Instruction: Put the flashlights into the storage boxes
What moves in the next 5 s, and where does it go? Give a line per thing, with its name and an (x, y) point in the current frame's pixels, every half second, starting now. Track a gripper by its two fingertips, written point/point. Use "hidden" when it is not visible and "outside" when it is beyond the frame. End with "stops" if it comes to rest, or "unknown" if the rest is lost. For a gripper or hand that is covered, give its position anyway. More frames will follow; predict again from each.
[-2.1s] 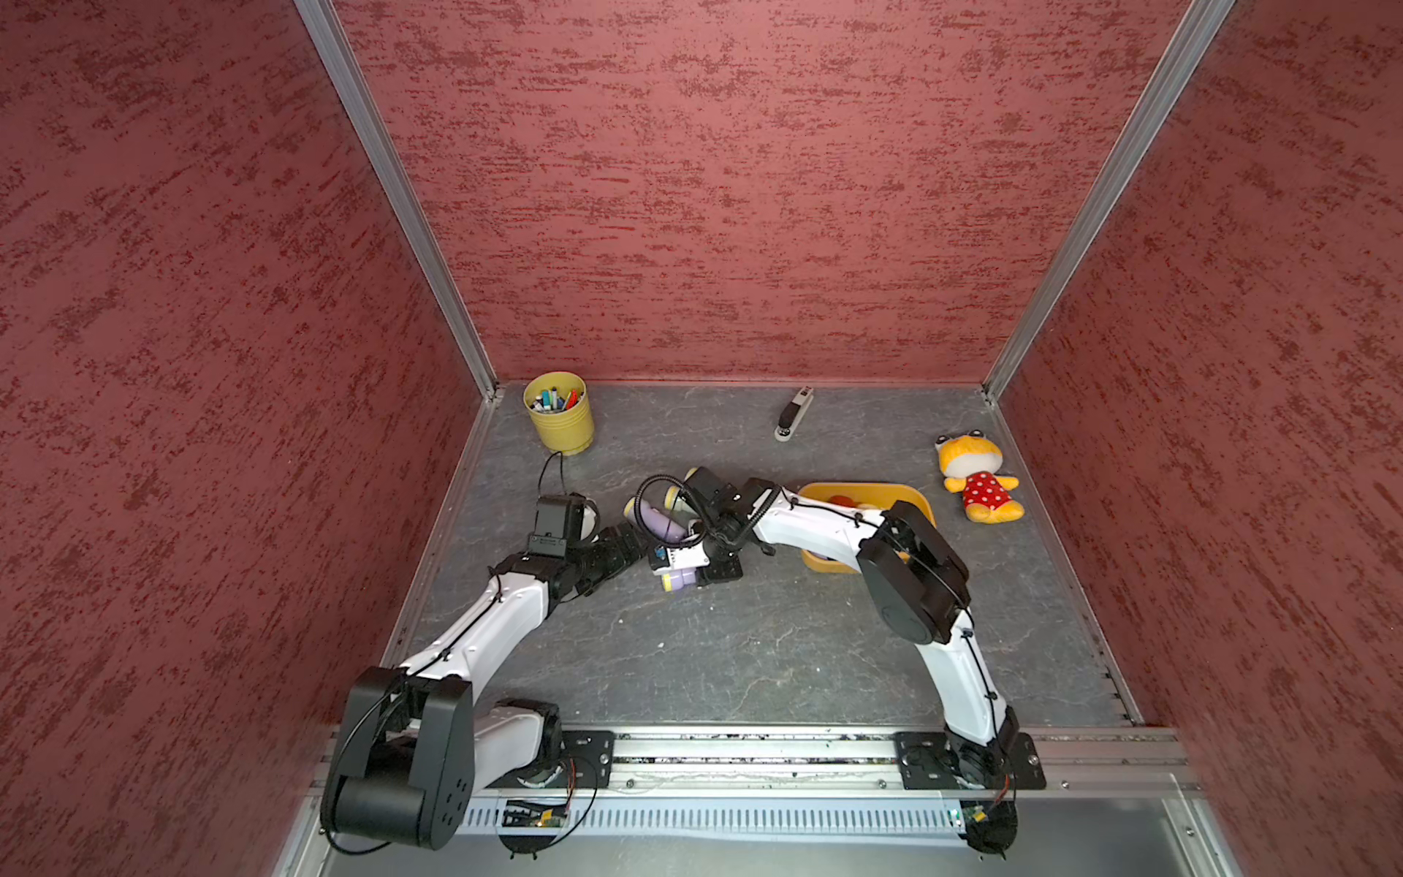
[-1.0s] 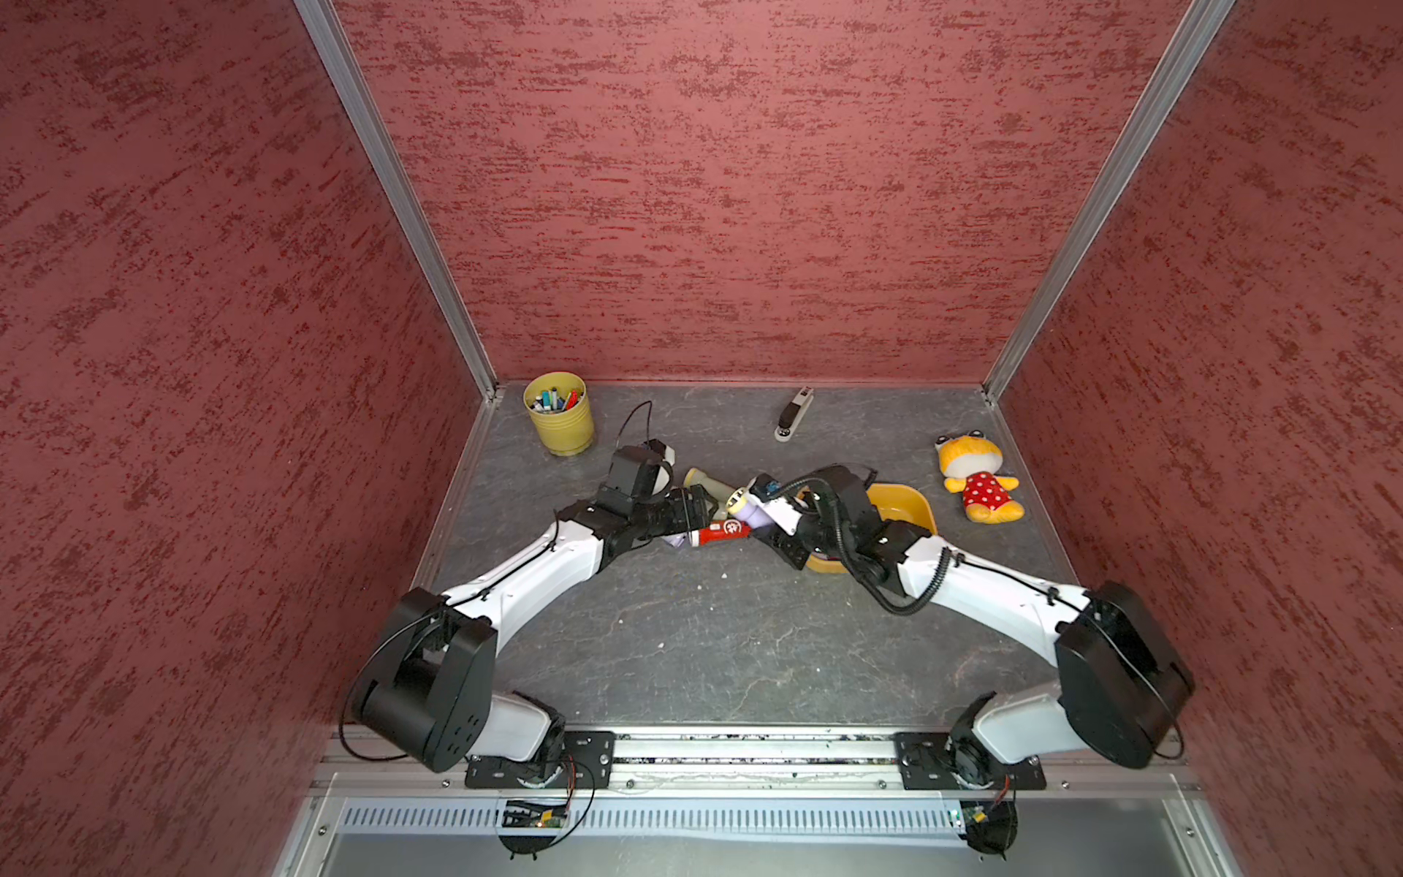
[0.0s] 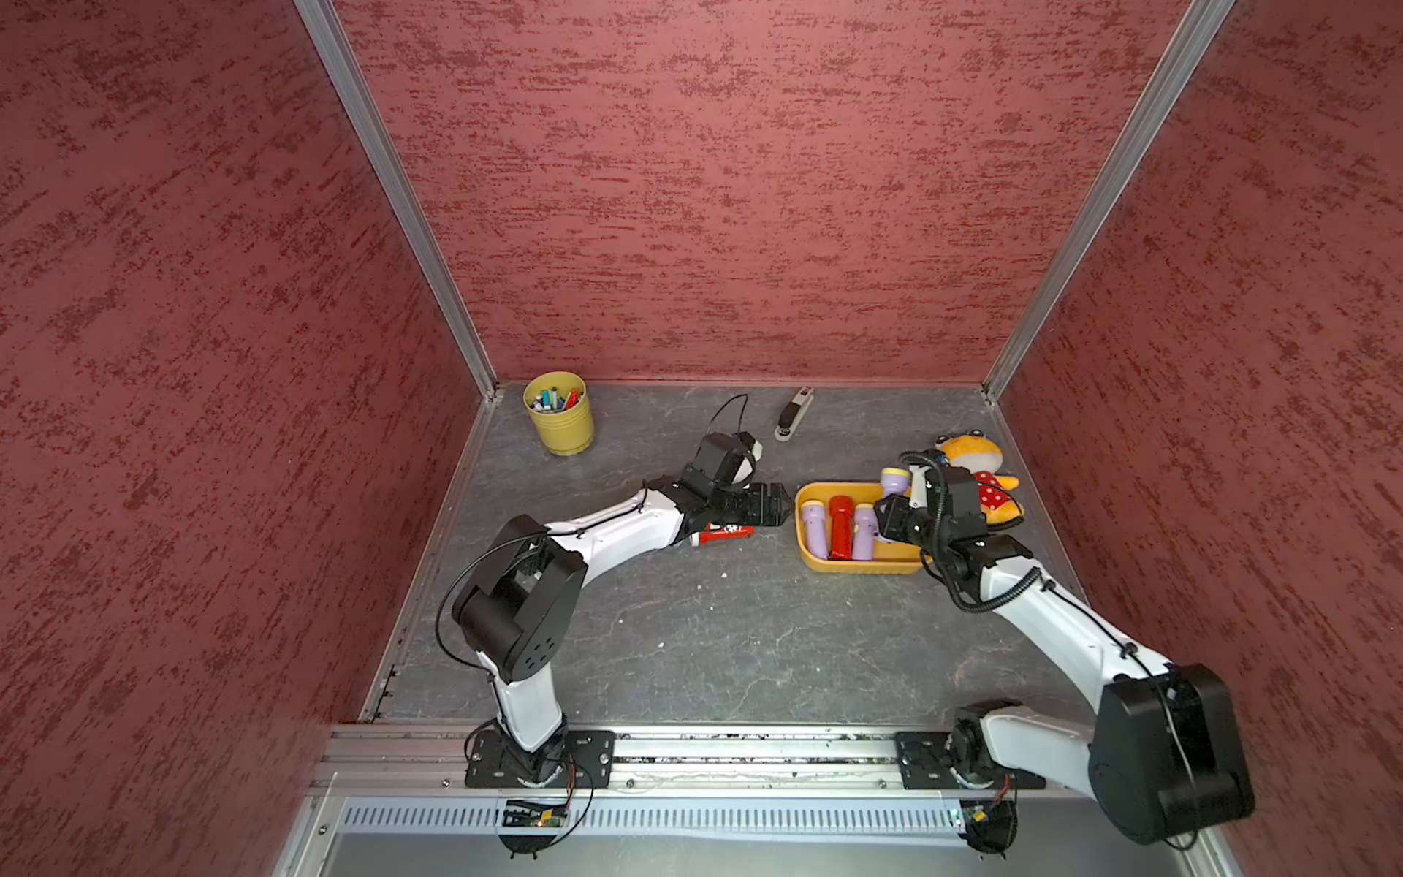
purple flashlight with yellow rim: (894, 496) (897, 515) (893, 527) stops
robot's left gripper: (754, 508)/(794, 508) (763, 506)/(803, 507) (764, 507)/(803, 507) (759, 505)/(798, 505) (702, 484)/(741, 477) (658, 487)/(699, 471) (630, 524)/(655, 506) (627, 525)/(650, 501) (633, 532)/(652, 512) (629, 536)/(646, 520) (649, 510)/(665, 500)
robot's right gripper: (877, 506)/(895, 510) (886, 517)/(905, 522) (885, 529)/(904, 533) (883, 512)/(909, 518) (851, 476)/(877, 479) (802, 475)/(827, 473) (797, 479)/(821, 477) (794, 479)/(818, 476) (795, 481)/(819, 479) (797, 484)/(821, 481) (814, 483)/(839, 482)

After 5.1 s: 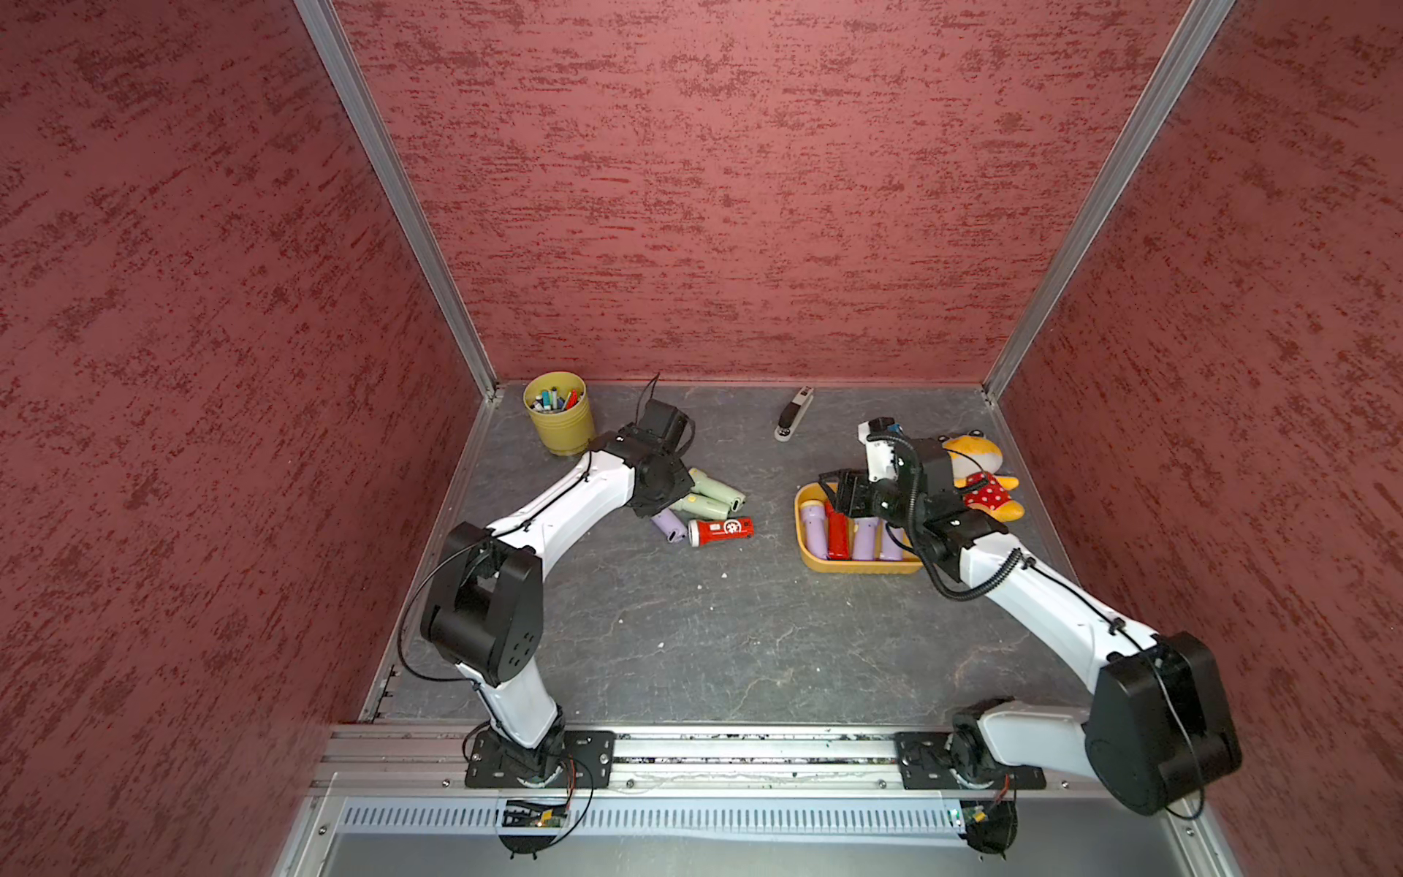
purple flashlight with yellow rim: (662, 520) (660, 524) (656, 526) (658, 527) (659, 528) (682, 515) (728, 507) (758, 481) (796, 475) (879, 470) (904, 497)
robot's left gripper: (663, 501)/(679, 491) (642, 502)/(672, 483) (628, 528)/(659, 506) (636, 520)/(655, 506) (633, 517)/(653, 504) (657, 493)/(680, 484) (719, 485)/(737, 483) (755, 470)/(770, 471) (749, 466)/(779, 467) (739, 471)/(777, 472) (744, 482)/(782, 484)
robot's right gripper: (819, 479)/(844, 478) (792, 487)/(816, 483) (783, 488)/(807, 484) (783, 489)/(807, 484) (788, 489)/(811, 484) (786, 485)/(808, 480) (767, 505)/(785, 495) (749, 508)/(765, 497) (777, 494)/(790, 489) (875, 487)/(893, 490) (891, 519)/(910, 523)

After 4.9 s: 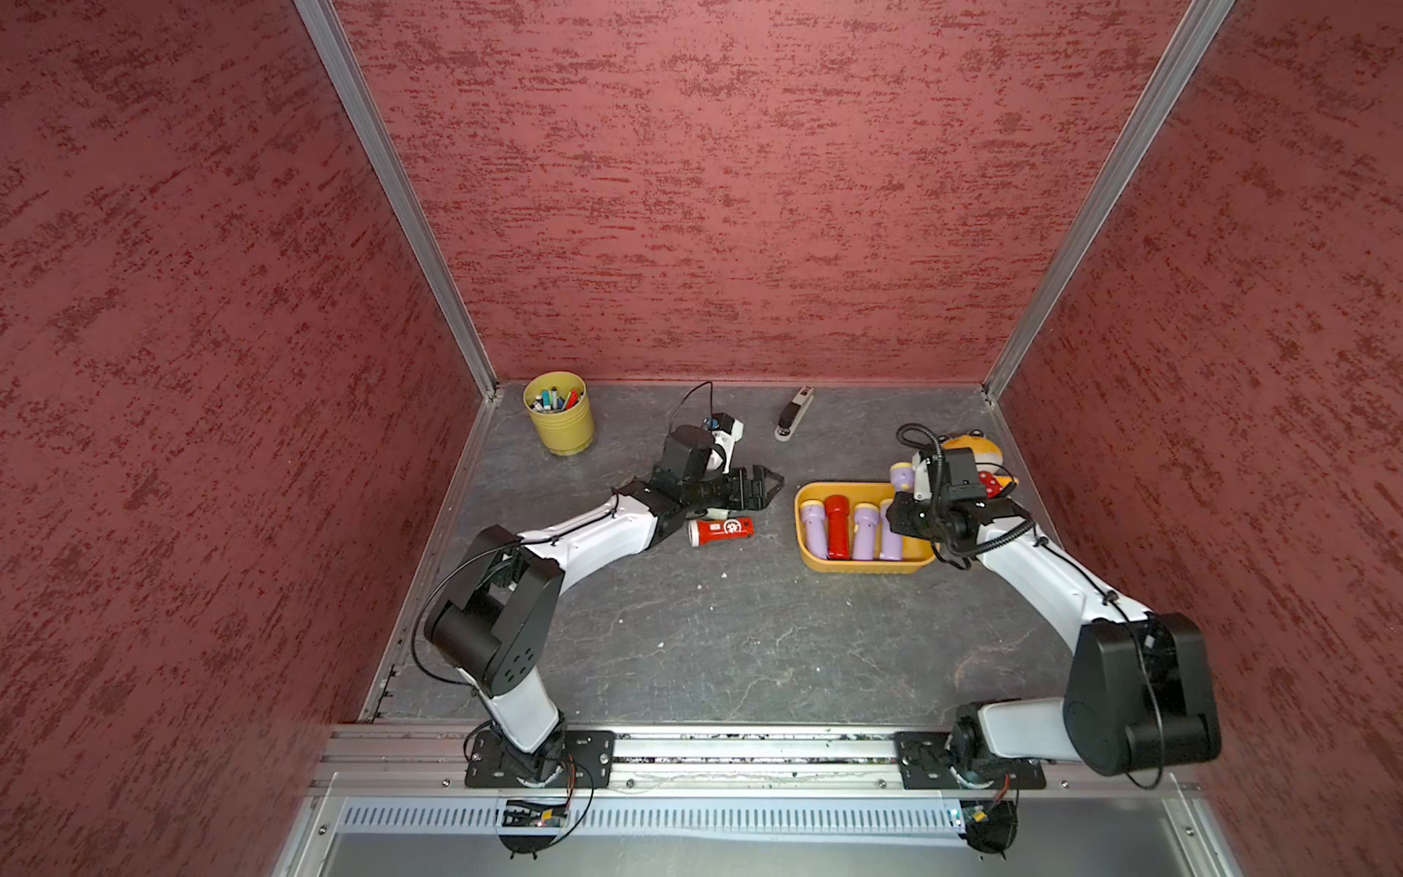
purple flashlight with yellow rim: (903, 491) (905, 522) (905, 526) (905, 522) (905, 517) hidden hidden hidden hidden hidden hidden
robot's left gripper: (744, 481)/(783, 483) (743, 483)/(782, 485) (743, 481)/(783, 483) (740, 485)/(780, 486) (712, 481)/(755, 479) (641, 521)/(685, 505) (606, 539)/(644, 511) (606, 537)/(643, 508) (609, 536)/(645, 508) (614, 536)/(650, 509) (652, 506)/(695, 493)
robot's right gripper: (890, 513)/(909, 517) (892, 526)/(920, 531) (901, 517)/(923, 520) (904, 515)/(918, 517) (891, 488)/(921, 490) (773, 501)/(792, 479) (725, 531)/(727, 503) (719, 538)/(718, 514) (718, 546)/(717, 524) (721, 547)/(720, 530) (735, 527)/(738, 508)

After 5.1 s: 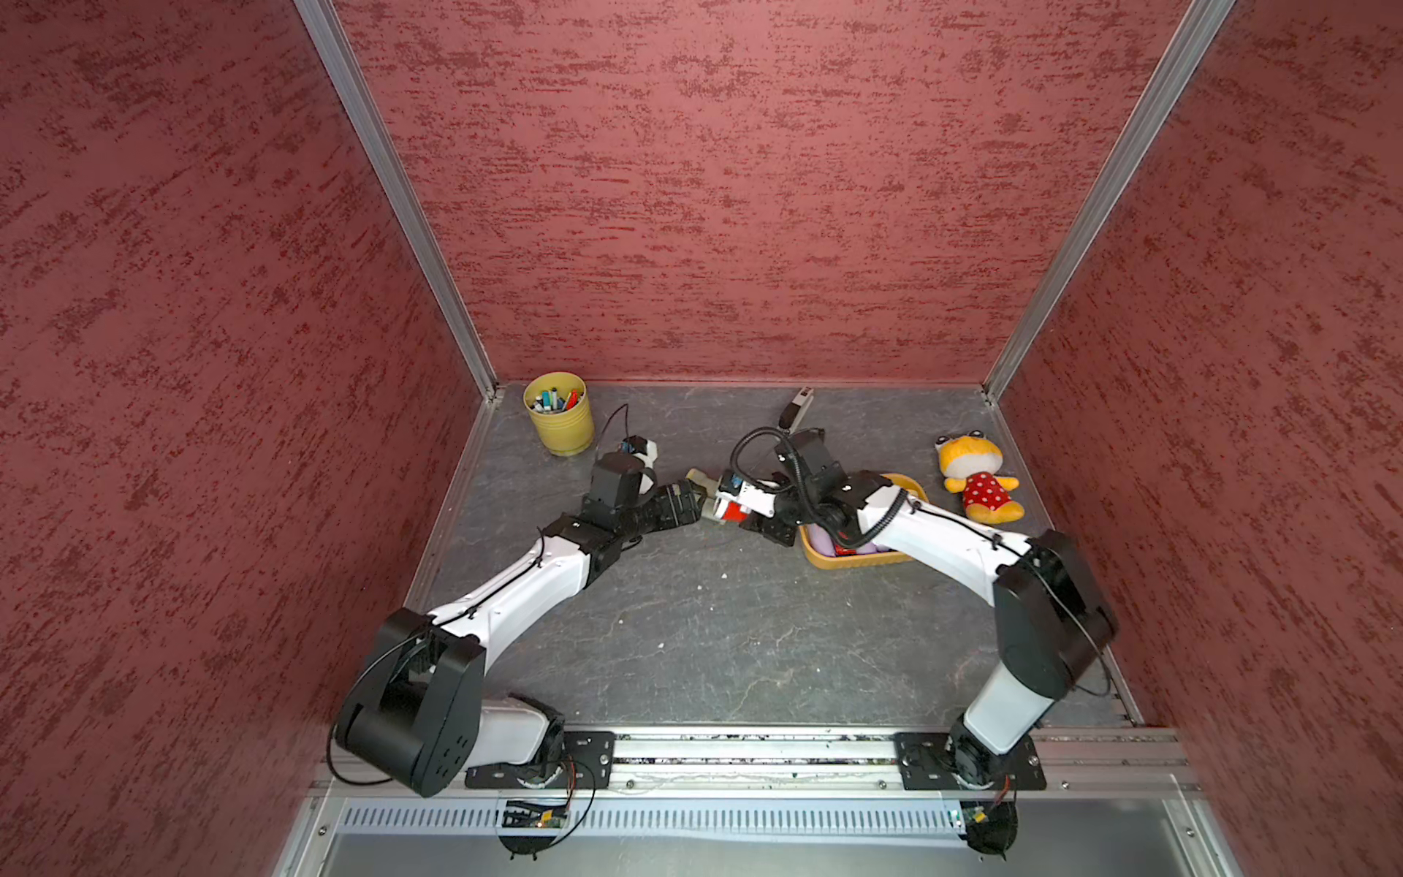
red flashlight with white logo: (745, 515) (850, 500) (841, 516) stops
robot's left gripper: (662, 502)/(705, 493) (727, 493)/(769, 495) (731, 492)/(774, 494) (729, 491)/(773, 494) (729, 491)/(772, 493) (720, 491)/(763, 492) (694, 488)/(738, 483) (629, 501)/(671, 485) (607, 512)/(647, 490) stops
robot's right gripper: (744, 523)/(749, 505) (836, 507)/(853, 503) (831, 513)/(847, 514) (825, 510)/(846, 512) (826, 512)/(845, 514) (832, 502)/(856, 504) (809, 467)/(835, 463) (734, 463)/(758, 453) (677, 489)/(696, 473) (683, 505)/(701, 490) (687, 514)/(701, 501)

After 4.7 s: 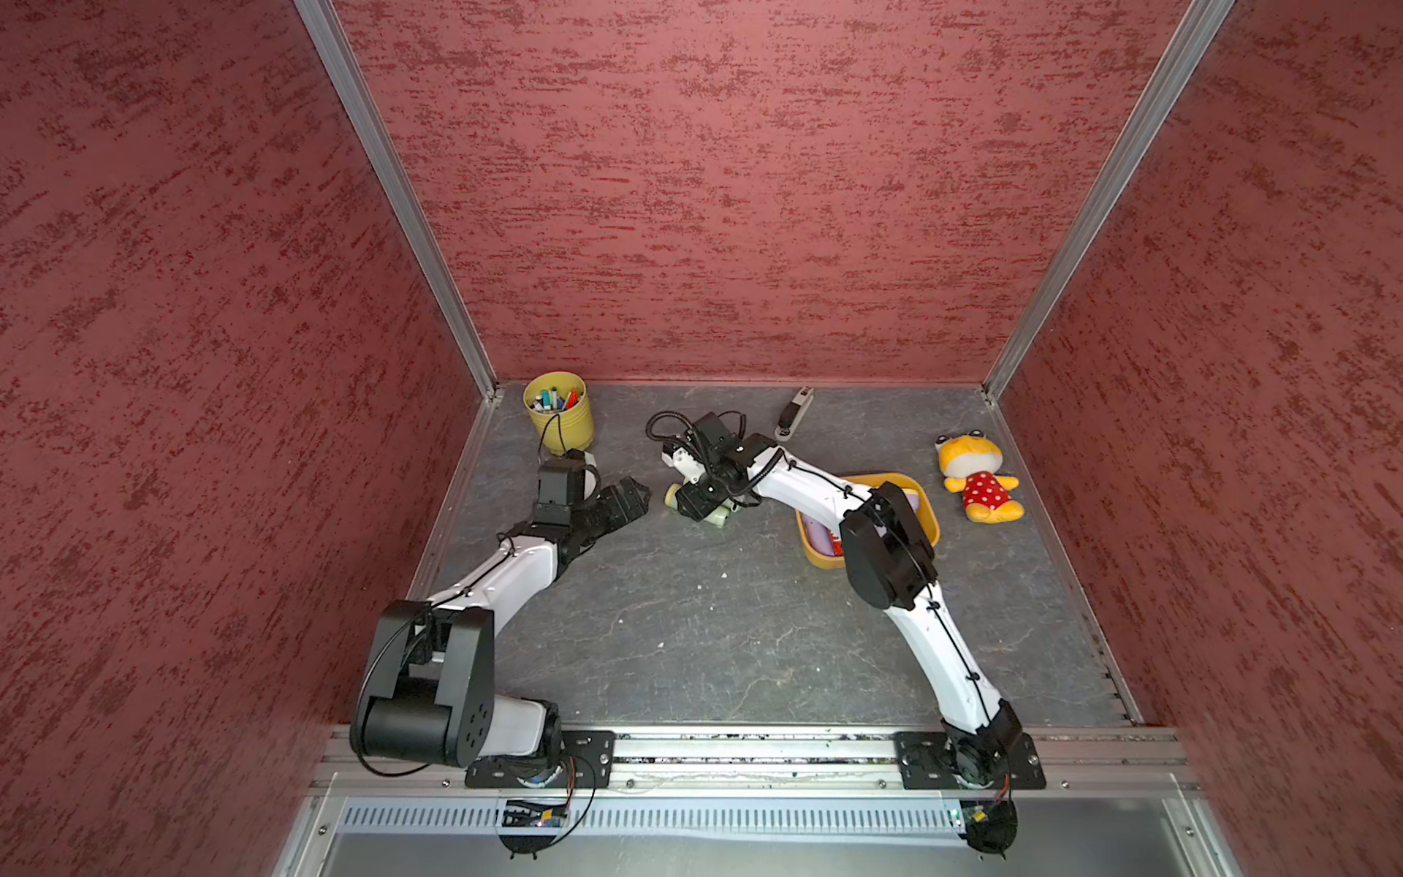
pale green flashlight: (697, 506) (704, 504) (737, 487) (851, 508) (867, 510) (858, 515) (857, 517) (857, 517) (857, 517) (857, 517) hidden
robot's left gripper: (609, 515)/(648, 493) (611, 517)/(650, 495) (652, 492)/(694, 479) (756, 496)/(800, 497) (776, 505)/(820, 509) (770, 506)/(814, 510) (765, 504)/(809, 507) (744, 507)/(787, 508) (688, 504)/(731, 497) (629, 509)/(671, 495) (616, 509)/(658, 493)
robot's right gripper: (684, 510)/(701, 494) (689, 512)/(700, 501) (728, 491)/(743, 482) (864, 511)/(882, 512) (854, 507)/(870, 509) (845, 504)/(867, 507) (847, 502)/(869, 505) (837, 481)/(861, 481) (773, 460)/(798, 454) (713, 461)/(739, 448) (697, 476)/(721, 462)

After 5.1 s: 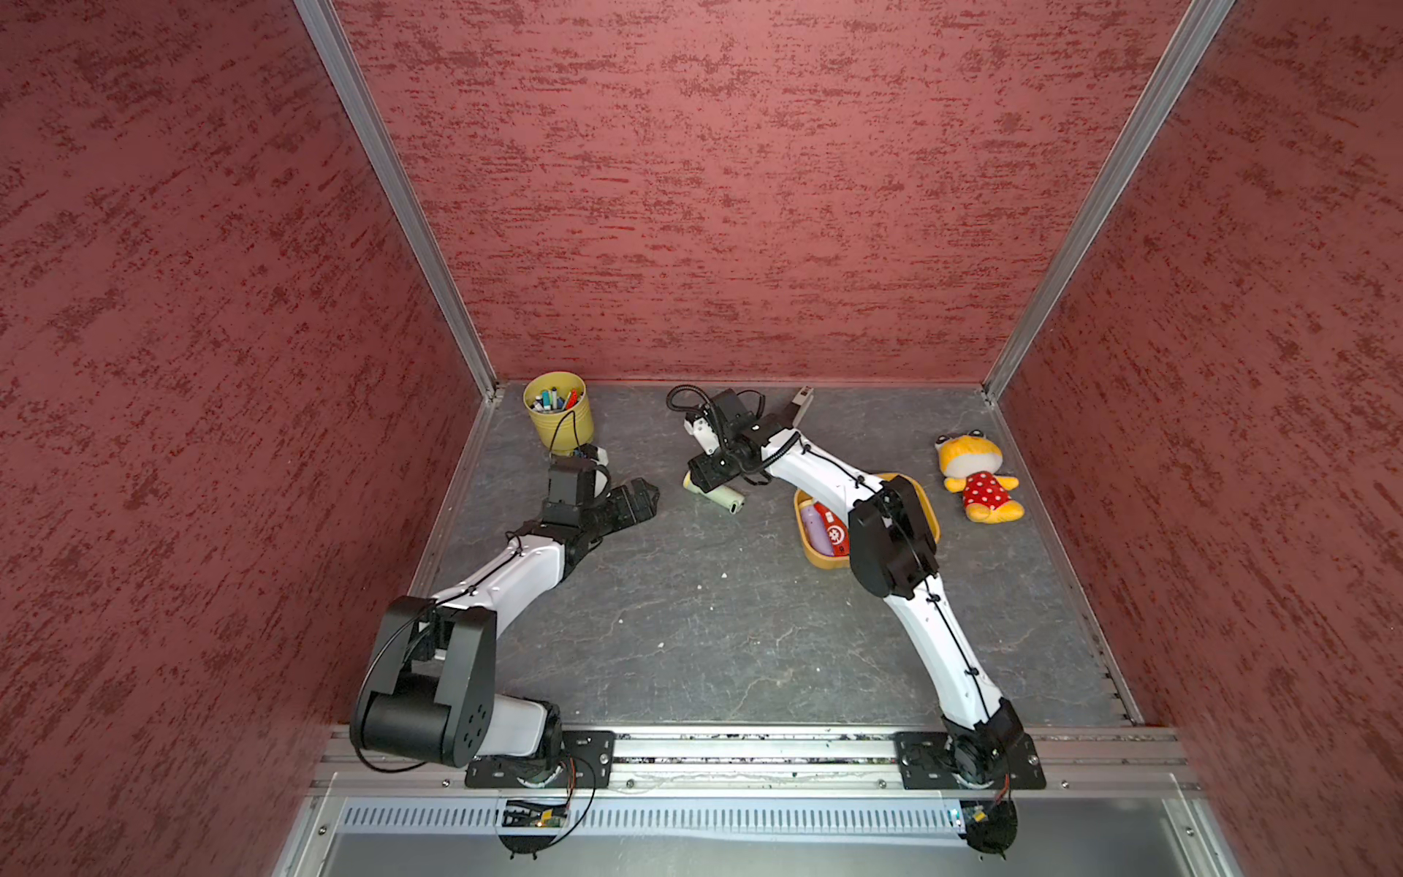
purple flashlight with yellow rim: hidden hidden (905, 517) (905, 517) hidden hidden (905, 517) (905, 517) (895, 520) (873, 525) (825, 532)
red flashlight with white logo: (833, 524) (833, 524) (833, 524) (833, 524) (833, 524) (833, 524) (833, 524) (833, 524) (822, 525) (799, 526) (749, 532)
pale green flashlight: hidden hidden hidden (857, 517) (857, 517) (857, 517) (857, 517) (857, 517) (846, 519) (823, 521) (773, 528)
pale green flashlight: (715, 489) (715, 489) (720, 491) (773, 480) (856, 494) (887, 514) (880, 515) (881, 517) (871, 519) (849, 521) (799, 528)
yellow storage box: (866, 522) (866, 522) (866, 522) (866, 522) (866, 522) (866, 522) (866, 522) (866, 522) (856, 523) (834, 525) (783, 531)
purple flashlight: (816, 528) (816, 528) (816, 528) (816, 528) (816, 528) (816, 528) (816, 528) (816, 528) (805, 529) (782, 530) (731, 536)
robot's left gripper: (615, 508)/(657, 492) (616, 510)/(657, 494) (616, 510)/(657, 494) (655, 491)/(697, 482) (740, 486)/(783, 490) (761, 500)/(802, 503) (771, 502)/(808, 502) (772, 507)/(808, 505) (769, 506)/(806, 504) (741, 494)/(779, 493) (660, 471)/(704, 466)
robot's right gripper: (696, 479)/(719, 465) (697, 491)/(718, 478) (704, 492)/(718, 484) (743, 473)/(759, 465) (879, 499)/(900, 498) (870, 517)/(889, 518) (864, 502)/(886, 502) (900, 478)/(938, 486) (908, 479)/(938, 497) (885, 494)/(910, 512) (814, 500)/(839, 512)

